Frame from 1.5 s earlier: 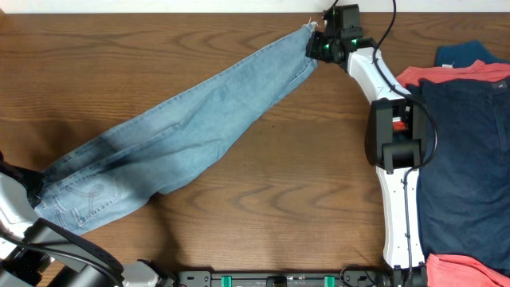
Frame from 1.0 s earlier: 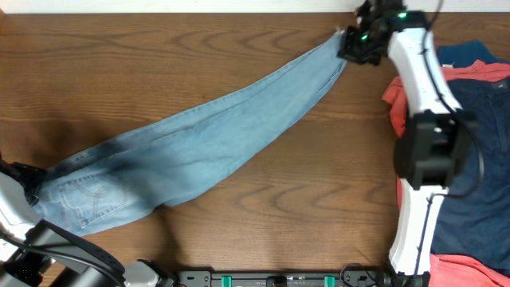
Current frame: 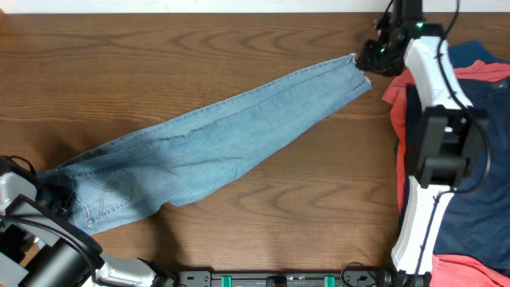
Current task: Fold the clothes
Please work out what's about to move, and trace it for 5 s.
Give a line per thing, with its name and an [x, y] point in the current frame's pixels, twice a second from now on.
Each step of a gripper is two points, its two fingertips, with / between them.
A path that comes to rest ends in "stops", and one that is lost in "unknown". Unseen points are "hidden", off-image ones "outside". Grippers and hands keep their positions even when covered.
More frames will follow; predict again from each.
robot's right gripper: [356, 65]/[369, 69] [349, 72]/[349, 72] [337, 32]/[337, 32] [307, 15]/[307, 15] [346, 73]/[346, 73] [327, 44]/[328, 44] [285, 47]/[299, 48] [337, 53]/[337, 53] [240, 78]/[240, 78] [220, 85]/[235, 75] [257, 77]/[270, 65]

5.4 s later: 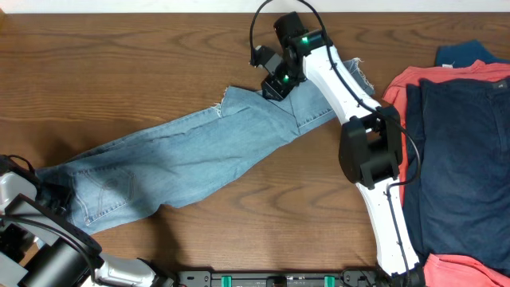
robot's right gripper: [265, 98]/[271, 90] [265, 121]/[270, 110] [257, 135]/[259, 126] [226, 96]/[233, 76] [222, 100]/[231, 81] [223, 109]/[230, 95] [227, 89]/[227, 89] [315, 16]/[315, 16] [358, 38]/[358, 38] [340, 68]/[368, 67] [353, 72]/[370, 72]

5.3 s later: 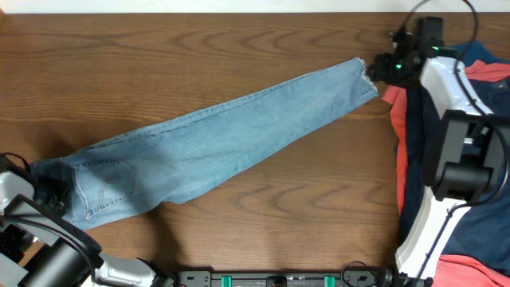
light blue jeans: [197, 151] [197, 151] [197, 151] [271, 130] [253, 135] [234, 140] [222, 143] stops
robot's left gripper: [60, 214]/[66, 200] [39, 193]/[49, 166] [40, 190]/[51, 162] [48, 192]/[59, 164] [46, 182]/[59, 154] [27, 171]/[42, 141] [28, 172]/[42, 141] [39, 162]/[55, 134] [152, 129]/[158, 127] [148, 148]/[156, 145] [134, 149]/[152, 142]
robot's right gripper: [368, 72]/[386, 76] [357, 85]/[370, 89] [367, 88]/[367, 88] [440, 36]/[440, 36] [319, 28]/[319, 28] [191, 98]/[191, 98] [149, 152]/[154, 147] [209, 117]/[215, 113] [287, 134]/[289, 134] [293, 162]/[293, 162] [292, 159]/[292, 159]

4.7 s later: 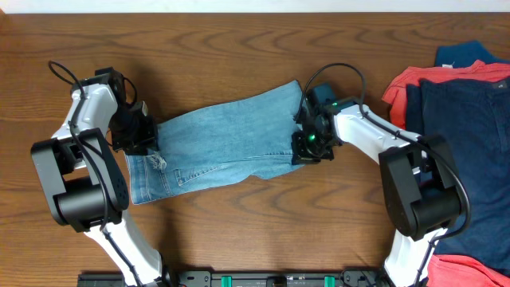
light blue jeans: [221, 144] [221, 144] [221, 144] [221, 144] [221, 144] [222, 142] [223, 141] [220, 140] [218, 136] [217, 132] [214, 133]
robot's left gripper: [147, 154]/[156, 150] [119, 138]/[145, 128] [114, 153]/[144, 135] [128, 165]/[157, 151] [138, 162]/[155, 153] [145, 161]/[158, 148] [155, 156]/[163, 150] [152, 156]/[154, 154] [140, 125]/[143, 124] [146, 132]/[148, 131] [156, 135]/[158, 134]
robot's right gripper: [294, 163]/[294, 163] [283, 138]/[284, 138] [283, 144]/[283, 144] [282, 144]/[282, 144] [282, 144]/[282, 144] [282, 144]/[282, 144] [282, 144]/[282, 144] [283, 146]/[283, 146] [288, 143]/[288, 143] [264, 122]/[264, 122] [200, 144]/[200, 144]

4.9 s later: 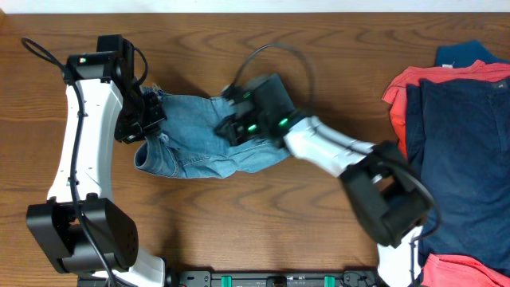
light blue jeans: [215, 132] [210, 137] [230, 124] [236, 116] [261, 116] [262, 115] [262, 115] [264, 114] [266, 113] stops
robot's left gripper: [153, 135]/[155, 134] [158, 134]/[160, 133] [179, 121]/[182, 120] [187, 107]/[189, 106] [234, 91]/[237, 89] [249, 93]/[254, 91] [249, 93]/[254, 91] [254, 89]/[259, 86] [275, 91]/[287, 85] [256, 99]/[286, 88] [234, 110]/[238, 109]
robot's right gripper: [213, 133]/[213, 133] [198, 156]/[198, 156] [267, 131]/[267, 130] [277, 141]/[277, 141] [278, 143]/[278, 143] [296, 152]/[296, 152] [311, 94]/[311, 94] [305, 107]/[305, 107] [305, 108]/[305, 108] [315, 110]/[315, 110] [306, 91]/[307, 90]

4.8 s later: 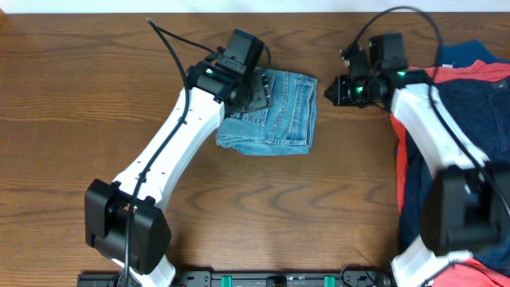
robot's left gripper: [234, 104]/[260, 97] [240, 124]/[241, 123] [230, 146]/[233, 146] [246, 95]/[247, 95] [253, 130]/[255, 130] [229, 110]/[240, 109] [222, 126]/[240, 124] [222, 142]/[250, 133] [237, 153]/[268, 139] [249, 157]/[274, 135] [256, 147]/[270, 120]
robot's right gripper: [324, 91]/[327, 91] [299, 108]/[299, 108] [310, 123]/[310, 123] [301, 78]/[301, 78] [300, 103]/[300, 103] [300, 117]/[300, 117] [291, 155]/[291, 155] [293, 149]/[293, 149] [308, 101]/[309, 101] [309, 114]/[310, 114] [309, 114]/[310, 113]

